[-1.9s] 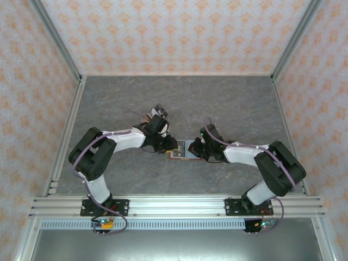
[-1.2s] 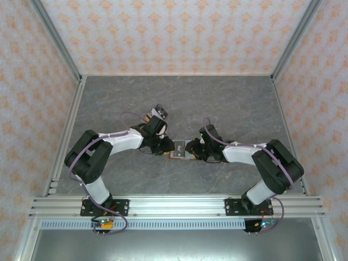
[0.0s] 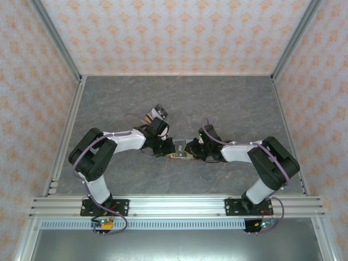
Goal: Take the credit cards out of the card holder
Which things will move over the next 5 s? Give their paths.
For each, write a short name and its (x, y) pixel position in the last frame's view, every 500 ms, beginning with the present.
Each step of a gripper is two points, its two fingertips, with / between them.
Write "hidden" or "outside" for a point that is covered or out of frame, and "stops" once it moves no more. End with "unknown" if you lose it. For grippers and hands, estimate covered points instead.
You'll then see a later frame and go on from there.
black VIP card: (180, 148) (181, 148) (180, 148) (180, 148) (180, 148) (180, 148) (180, 148) (180, 148) (182, 147) (186, 145) (183, 136)
robot's left gripper: (174, 153)/(175, 153) (173, 153)/(175, 152) (172, 153)/(174, 152) (173, 148)/(176, 147) (172, 150)/(174, 149) (172, 150)/(174, 149) (172, 150)/(174, 150) (172, 150)/(174, 150) (171, 150)/(173, 150) (171, 150)/(173, 149) (162, 134)/(170, 129)
robot's right gripper: (185, 150)/(187, 152) (186, 151)/(186, 151) (189, 150)/(189, 151) (186, 149)/(189, 151) (186, 149)/(188, 151) (185, 145)/(187, 147) (184, 146)/(187, 147) (184, 147)/(185, 148) (187, 146)/(187, 146) (191, 145)/(191, 145) (190, 134)/(190, 134)

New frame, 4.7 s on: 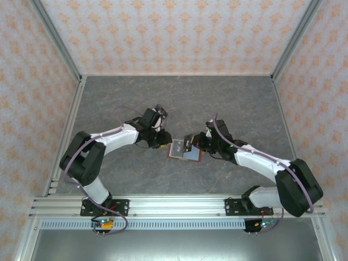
black VIP card: (188, 143) (180, 131) (171, 119) (168, 111) (165, 107) (165, 100) (163, 105) (161, 109) stops
robot's left gripper: (167, 144)/(171, 143) (164, 129)/(171, 123) (163, 119)/(167, 114) (166, 109)/(166, 109) (162, 105)/(162, 104) (154, 120)/(157, 108) (137, 136)/(145, 122) (136, 139)/(145, 124) (136, 139)/(146, 125) (150, 141)/(164, 132) (162, 141)/(173, 136)
robot's right gripper: (193, 141)/(193, 141) (184, 125)/(184, 125) (176, 115)/(176, 115) (173, 111)/(175, 115) (167, 109)/(168, 112) (170, 106)/(170, 106) (168, 109)/(168, 109) (166, 110)/(166, 110) (168, 113)/(176, 113) (187, 136)/(195, 140) (187, 145)/(193, 148)

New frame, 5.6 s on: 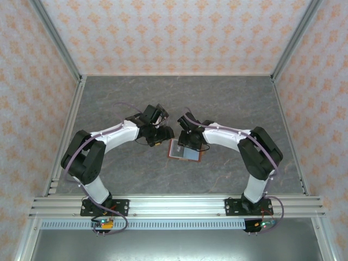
brown card holder with clear sleeves: (185, 150) (186, 150) (186, 150) (186, 150) (186, 150) (186, 150) (186, 150) (187, 150) (182, 149) (179, 148) (179, 148)
robot's left gripper: (161, 142)/(172, 138) (161, 144)/(171, 140) (170, 147)/(176, 145) (172, 150)/(177, 148) (172, 151)/(176, 149) (171, 149)/(176, 147) (173, 149)/(177, 147) (177, 149)/(178, 148) (172, 147)/(172, 147) (175, 147)/(181, 144) (179, 145)/(186, 142)
robot's right gripper: (182, 143)/(189, 145) (186, 144)/(190, 145) (187, 145)/(190, 145) (187, 145)/(190, 145) (187, 145)/(189, 145) (187, 145)/(189, 145) (187, 145)/(189, 145) (187, 145)/(189, 145) (186, 134)/(194, 136) (195, 134)/(202, 137) (197, 134)/(203, 136)

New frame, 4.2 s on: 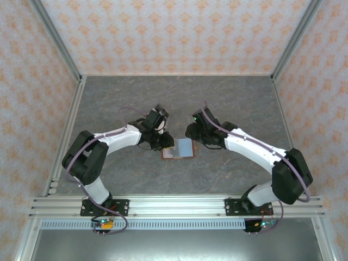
robot's left gripper: (170, 147)/(173, 146) (179, 145)/(186, 141) (173, 142)/(178, 139) (171, 143)/(175, 140) (173, 147)/(177, 145) (174, 147)/(178, 144) (175, 147)/(178, 146) (177, 148)/(178, 147) (177, 147)/(177, 147) (176, 147)/(176, 146) (173, 146)/(173, 146)
robot's right gripper: (189, 132)/(197, 135) (197, 133)/(205, 136) (191, 137)/(196, 138) (187, 144)/(190, 145) (188, 148)/(191, 148) (186, 147)/(189, 148) stops

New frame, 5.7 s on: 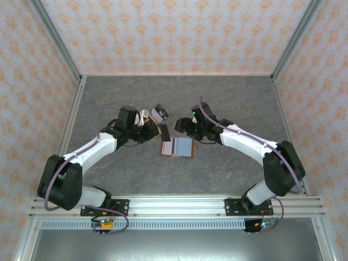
plain black card: (164, 133) (168, 114) (169, 110) (170, 110) (173, 110) (164, 109) (163, 110) stops
robot's left gripper: (160, 133)/(160, 133) (163, 115)/(163, 115) (165, 111)/(165, 111) (161, 117)/(164, 111) (136, 131)/(149, 119) (129, 138)/(144, 127) (131, 140)/(146, 129) (132, 139)/(147, 129) (132, 136)/(147, 127) (130, 138)/(146, 129) (131, 139)/(147, 130)
robot's right gripper: (177, 128)/(187, 132) (171, 112)/(177, 120) (174, 110)/(176, 114) (178, 111)/(178, 111) (176, 109)/(176, 109) (168, 107)/(168, 107) (167, 107)/(167, 107) (164, 109)/(169, 108) (175, 115)/(185, 116) (176, 142)/(185, 142) (174, 141)/(183, 141)

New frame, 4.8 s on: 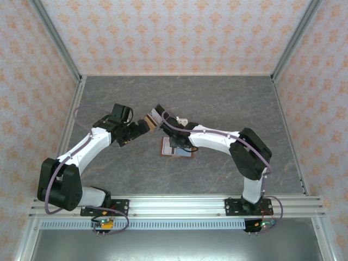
robot's left gripper: (130, 139)/(146, 130) (132, 141)/(148, 132) (141, 146)/(153, 140) (155, 143)/(161, 140) (162, 143)/(166, 141) (166, 144)/(169, 142) stops

